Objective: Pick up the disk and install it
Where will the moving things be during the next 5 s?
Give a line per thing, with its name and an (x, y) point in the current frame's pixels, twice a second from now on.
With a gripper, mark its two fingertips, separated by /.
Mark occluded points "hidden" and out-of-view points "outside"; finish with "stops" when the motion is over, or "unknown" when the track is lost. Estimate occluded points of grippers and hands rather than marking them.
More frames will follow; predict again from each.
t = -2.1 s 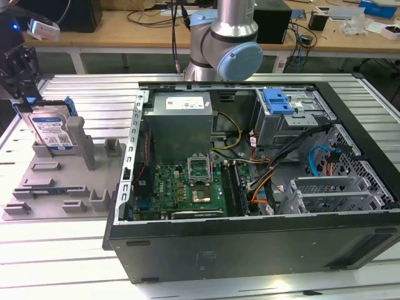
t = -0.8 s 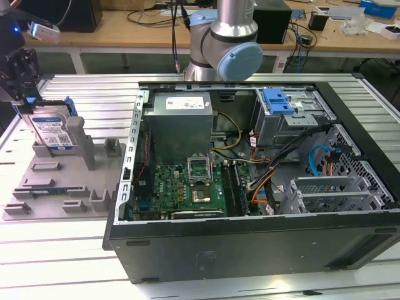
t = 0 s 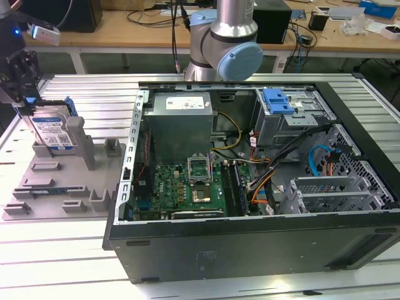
gripper: (36, 106)/(28, 116) (37, 106)/(28, 117) (37, 107)/(28, 118) (37, 108)/(28, 119) (38, 109)/(29, 119) (38, 109)/(29, 120) (38, 110)/(30, 121) (38, 111)/(31, 121) stops

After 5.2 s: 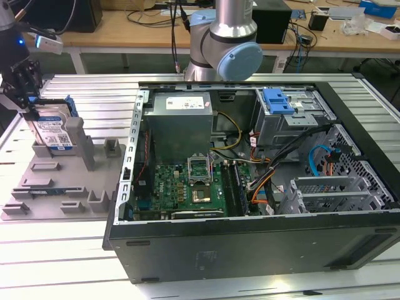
hard disk in blue caddy: (53, 126) (53, 126) (52, 125) (52, 125) (51, 123) (50, 120) (49, 117) (47, 113) (45, 107) (43, 100) (40, 92)
gripper: (38, 114)/(33, 121) (38, 114)/(33, 121) (38, 114)/(33, 121) (38, 113)/(32, 120) (37, 112)/(32, 119) (36, 109)/(30, 117) (35, 107)/(29, 114) (32, 100)/(26, 107) (29, 94)/(23, 101) (25, 86)/(18, 93) (20, 77)/(13, 84)

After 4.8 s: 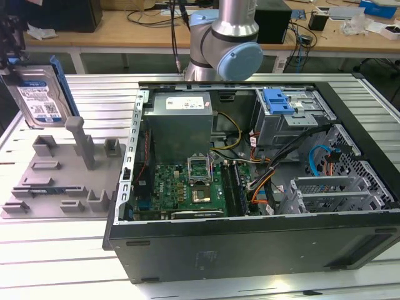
hard disk in blue caddy: (41, 95) (38, 88) (35, 78) (30, 67) (26, 56) (23, 48) (21, 43) (21, 43) (22, 43) (28, 45) (36, 48)
gripper: (22, 81)/(15, 88) (18, 72)/(11, 79) (13, 62)/(5, 68) (7, 51)/outside (0, 38)/outside outside outside outside outside outside (6, 28)/outside

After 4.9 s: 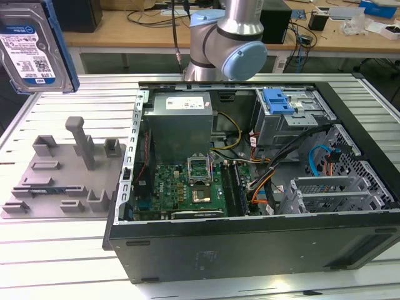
hard disk in blue caddy: (34, 47) (43, 51) (52, 54) (61, 57) (72, 60) (85, 64) (99, 68) (112, 72) (128, 77) (150, 82) (172, 87)
gripper: (4, 27)/outside (12, 29)/(2, 36) (20, 32)/(11, 38) (29, 34)/(20, 41) (43, 38)/(34, 45) (54, 41)/(46, 49) (70, 46)/(63, 54) (82, 49)/(76, 57) (102, 54)/(96, 62) (123, 58)/(119, 68) (140, 62)/(137, 72)

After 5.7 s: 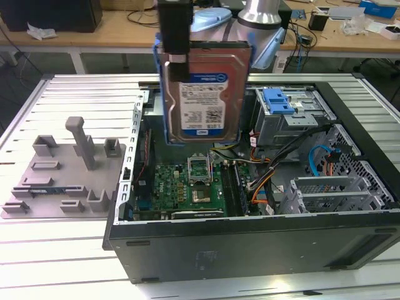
hard disk in blue caddy: (204, 94) (229, 100) (253, 106) (274, 111) (276, 111) (278, 111) (280, 112) (284, 114) (292, 117) (300, 116) (305, 117)
gripper: (175, 69)/(174, 79) (200, 74)/(200, 85) (223, 79)/(225, 91) (250, 86)/(254, 98) (252, 86)/(256, 98) (252, 86)/(256, 98) (252, 86)/(256, 98) (258, 88)/(262, 101) (266, 91)/(272, 104) (274, 90)/(280, 103) (279, 90)/(286, 104)

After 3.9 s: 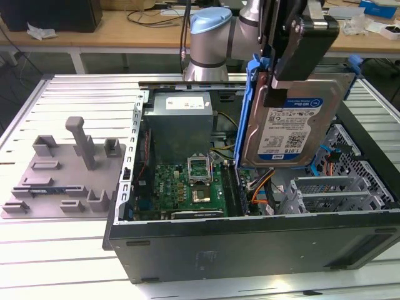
hard disk in blue caddy: (291, 117) (298, 116) (304, 117) (310, 120) (320, 123) (337, 127) (349, 130) (361, 131) (370, 132) (376, 132) (376, 132)
gripper: (265, 91)/(270, 104) (273, 90)/(279, 103) (278, 90)/(285, 104) (283, 92)/(290, 106) (293, 95)/(300, 110) (307, 100)/(316, 115) (326, 103)/(336, 118) (340, 104)/(351, 120) (346, 104)/(357, 120) (352, 104)/(364, 120) (352, 105)/(364, 120)

